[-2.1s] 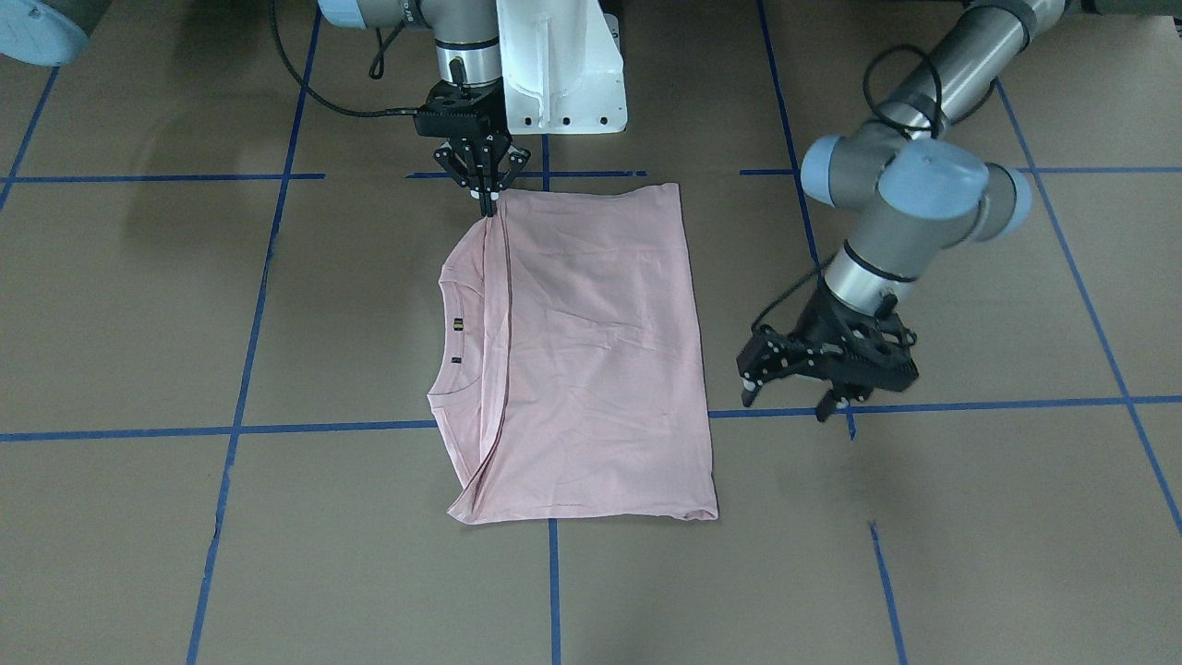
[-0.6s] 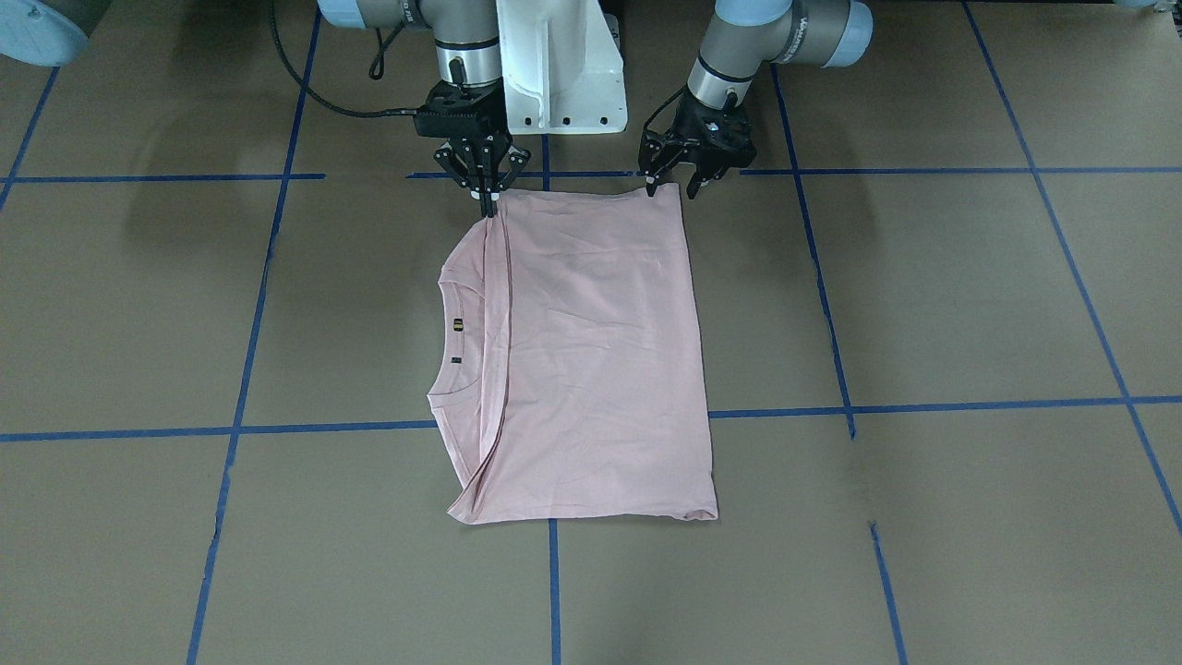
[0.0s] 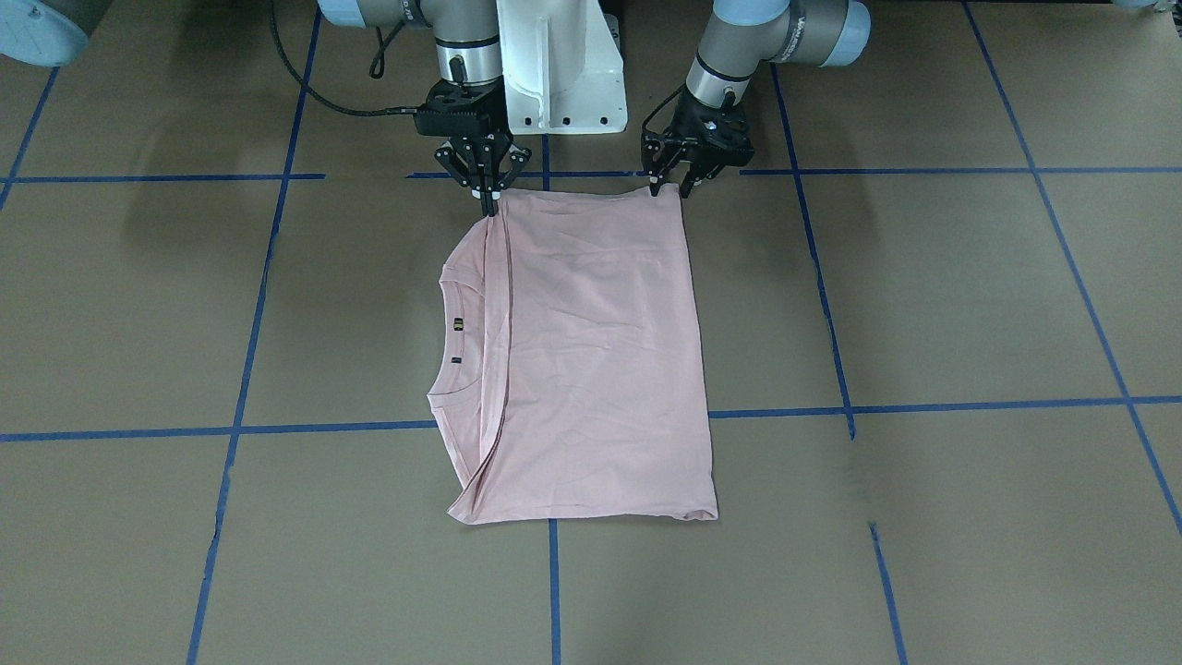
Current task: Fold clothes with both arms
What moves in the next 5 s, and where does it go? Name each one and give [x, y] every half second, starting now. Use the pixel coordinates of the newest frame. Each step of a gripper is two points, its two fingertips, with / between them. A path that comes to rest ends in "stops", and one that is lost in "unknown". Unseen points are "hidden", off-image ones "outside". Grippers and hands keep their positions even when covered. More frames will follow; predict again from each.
pink shirt: [578, 358] [578, 358] [578, 358] [577, 356] [575, 349] [560, 279] [552, 246] [556, 274] [562, 309] stops
robot's left gripper: [681, 196]/[652, 194] [677, 192]/[651, 190] [673, 190]/[652, 189] [666, 190]/[657, 189] [655, 171]/[654, 171] [648, 87]/[647, 87] [641, 63]/[640, 63] [655, 135]/[654, 135] [666, 226]/[664, 226] [739, 364]/[713, 361] [778, 377]/[707, 363]
robot's right gripper: [492, 215]/[490, 215] [491, 215]/[489, 215] [491, 215]/[489, 215] [489, 216]/[487, 216] [485, 213]/[484, 213] [460, 159]/[458, 159] [445, 137]/[443, 136] [453, 200]/[451, 200] [467, 295]/[465, 295] [495, 422]/[451, 416] [508, 427]/[436, 421]

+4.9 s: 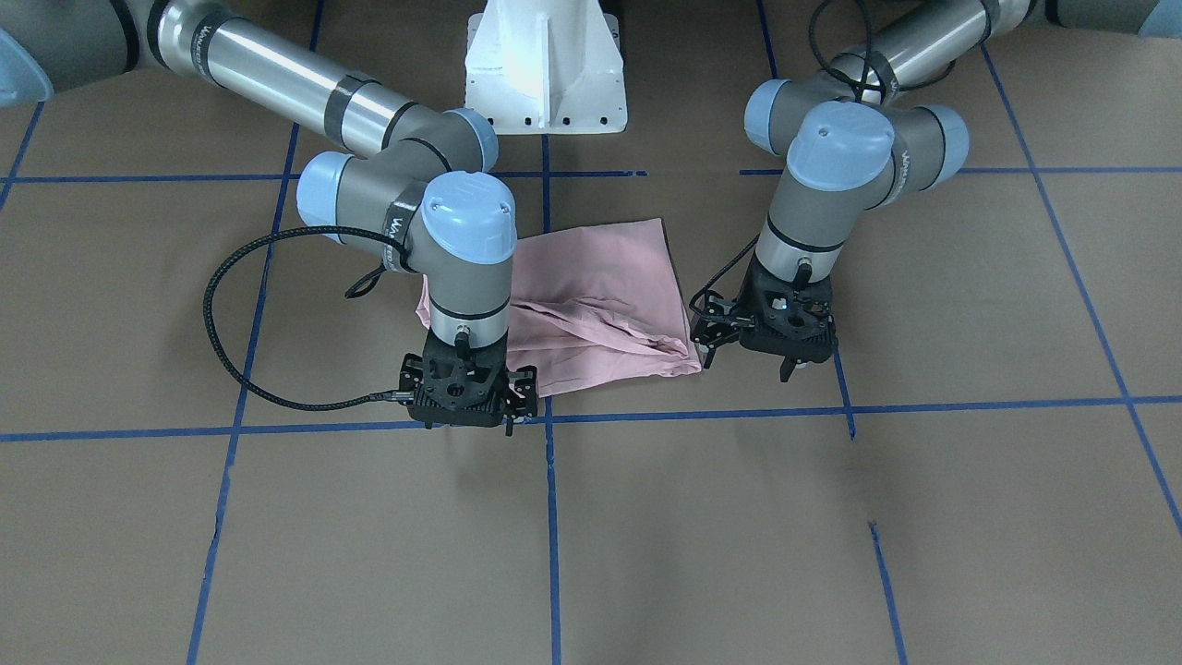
robot's left gripper: [778, 378]/[708, 365] [779, 361]/[707, 344] [899, 344]/[818, 319] outside/[1074, 314] outside outside outside outside outside outside outside
robot's right gripper: [506, 431]/[433, 424] [493, 409]/[418, 406] [285, 366]/[191, 377] outside outside outside outside outside stops

